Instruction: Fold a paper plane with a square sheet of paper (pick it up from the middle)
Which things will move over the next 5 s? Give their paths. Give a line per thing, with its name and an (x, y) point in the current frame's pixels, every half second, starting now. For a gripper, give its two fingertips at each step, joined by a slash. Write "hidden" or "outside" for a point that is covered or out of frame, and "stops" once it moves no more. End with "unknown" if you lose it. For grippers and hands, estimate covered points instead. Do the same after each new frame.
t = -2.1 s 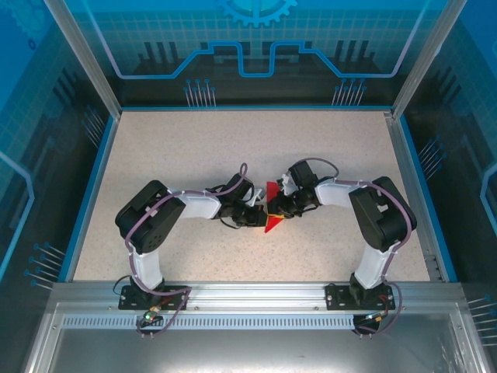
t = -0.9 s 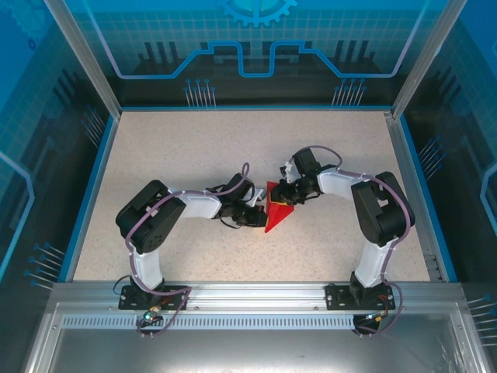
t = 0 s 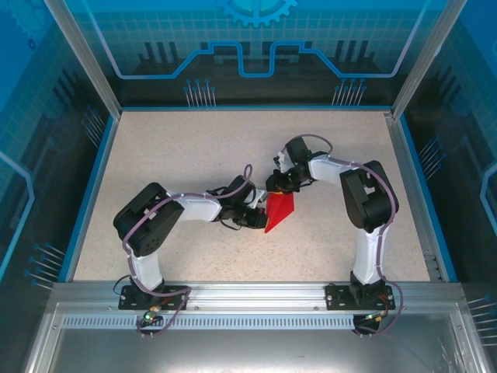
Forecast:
robot's right gripper: (267, 191)/(271, 192) (270, 192)/(274, 193) (273, 193)/(277, 193) (274, 193)/(278, 194) (281, 181)/(286, 182) (279, 201)/(284, 202) (271, 206)/(274, 207) stops

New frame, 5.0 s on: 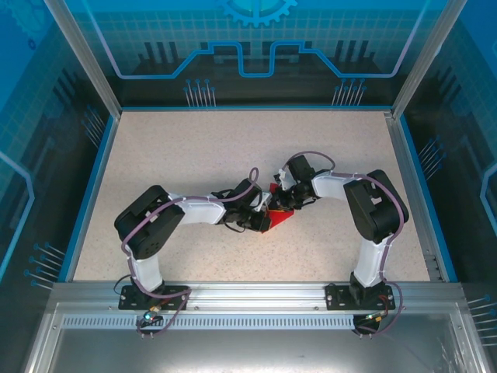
robot's left gripper: (268, 227)/(268, 227) (269, 227)/(269, 227) (269, 228)/(269, 228) (269, 228)/(269, 228) (267, 229)/(267, 229) (265, 230)/(266, 230) (271, 218)/(275, 219) (263, 212)/(270, 213) (264, 217)/(269, 218) stops
robot's right gripper: (268, 209)/(271, 209) (270, 208)/(273, 208) (275, 203)/(278, 203) (282, 193)/(285, 194) (291, 185)/(293, 186) (296, 176)/(300, 177) (278, 202)/(281, 204) (274, 203)/(277, 204) (274, 203)/(277, 204) (275, 204)/(278, 205) (274, 197)/(277, 198)

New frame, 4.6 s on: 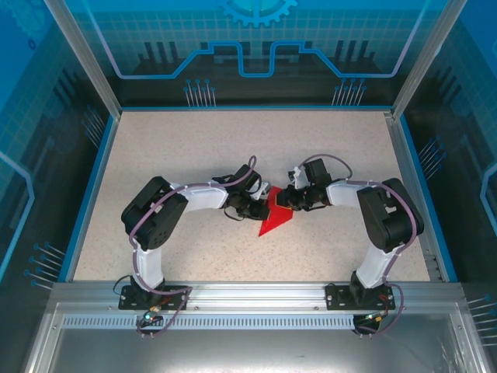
red folded paper: (278, 207) (277, 208) (277, 208) (277, 208) (276, 208) (276, 208) (276, 208) (276, 208) (275, 207) (274, 207) (273, 198)
robot's right gripper: (275, 203)/(278, 204) (275, 196)/(278, 196) (283, 191)/(286, 192) (298, 178)/(301, 179) (297, 194)/(301, 196) (290, 206)/(295, 208) (286, 205)/(292, 208) (278, 205)/(284, 209) (273, 208)/(278, 211) (268, 204)/(272, 207) (267, 208)/(269, 209)

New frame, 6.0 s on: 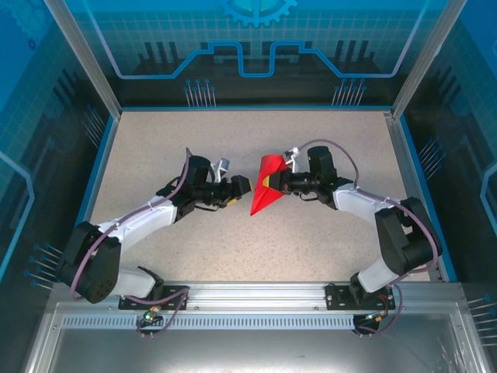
red folded paper: (269, 181) (269, 174) (269, 167) (269, 165) (269, 166) (259, 155) (263, 174) (267, 193) (269, 206) (269, 209) (269, 212)
robot's left gripper: (241, 196)/(252, 188) (248, 196)/(255, 183) (253, 192)/(256, 180) (256, 181)/(257, 178) (257, 180)/(257, 180) (247, 168)/(247, 168) (241, 185)/(241, 185) (252, 204)/(252, 204) (261, 220)/(262, 223) (264, 221)/(267, 234) (251, 202)/(262, 212)
robot's right gripper: (264, 183)/(264, 183) (262, 171)/(262, 171) (263, 166)/(263, 166) (265, 165)/(265, 165) (266, 166)/(267, 167) (285, 166)/(290, 169) (295, 167)/(301, 171) (299, 167)/(305, 171) (294, 172)/(299, 176) (272, 197)/(277, 201) (274, 210)/(278, 211)

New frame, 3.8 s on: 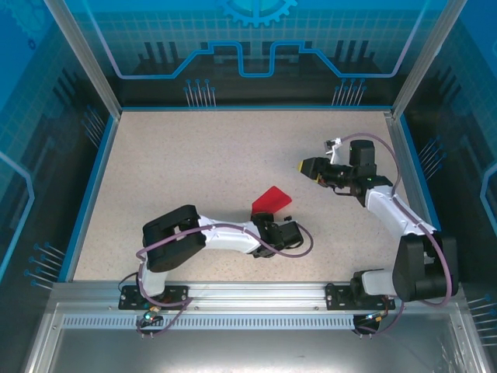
robot's left gripper: (260, 217)/(260, 219) (262, 222)/(263, 231) (262, 214)/(269, 227) (247, 215)/(250, 216) (259, 227)/(259, 227) (262, 235)/(262, 235) (264, 235)/(264, 235) (264, 234)/(265, 234) (250, 225)/(259, 225) (258, 224)/(262, 223) (259, 225)/(260, 225)
robot's right gripper: (298, 167)/(303, 172) (278, 188)/(284, 193) (272, 206)/(276, 208) (275, 214)/(279, 216) (276, 216)/(279, 217) (276, 214)/(279, 215) (271, 220)/(273, 221) (269, 224)/(271, 225) stops

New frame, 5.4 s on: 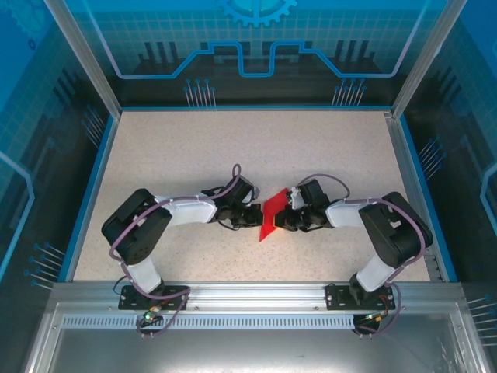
robot's left gripper: (261, 223)/(261, 223) (259, 222)/(259, 222) (260, 223)/(261, 224) (263, 224)/(264, 224) (267, 226)/(268, 226) stops
robot's right gripper: (274, 224)/(275, 224) (276, 224)/(277, 224) (276, 224)/(277, 225) (276, 224)/(277, 225) (276, 224)/(277, 225) (276, 224)/(277, 225) (279, 220)/(281, 221) (276, 214)/(280, 217) stops

